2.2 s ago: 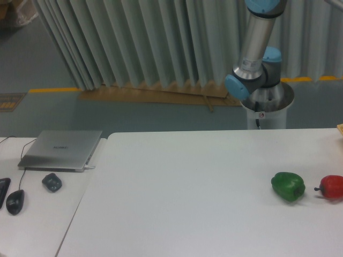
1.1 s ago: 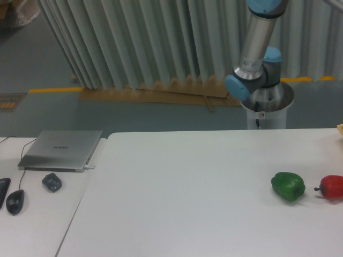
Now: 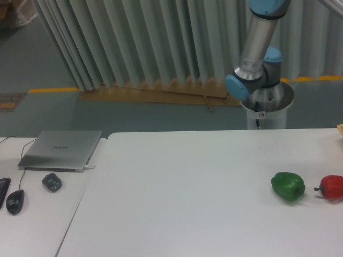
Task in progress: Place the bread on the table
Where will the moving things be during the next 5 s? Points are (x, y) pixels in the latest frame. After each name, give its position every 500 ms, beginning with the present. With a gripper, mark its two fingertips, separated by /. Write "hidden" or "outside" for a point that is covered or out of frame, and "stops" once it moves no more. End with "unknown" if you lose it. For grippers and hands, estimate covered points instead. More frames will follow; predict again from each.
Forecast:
piece of bread: hidden hidden hidden hidden hidden hidden (336, 169) (332, 187) (331, 199) (327, 203) (327, 205)
gripper: outside outside outside outside outside outside outside/(338, 160) (341, 192)/(333, 182) (341, 203)/(333, 193) (336, 206)/(328, 196) (335, 208)/(326, 196)

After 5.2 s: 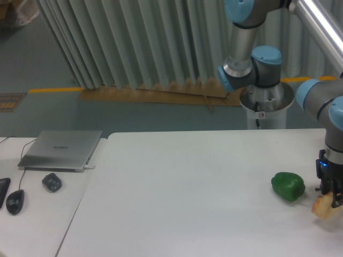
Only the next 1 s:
gripper: (336, 208)/(326, 195) (342, 210)/(325, 189) outside/(327, 183)

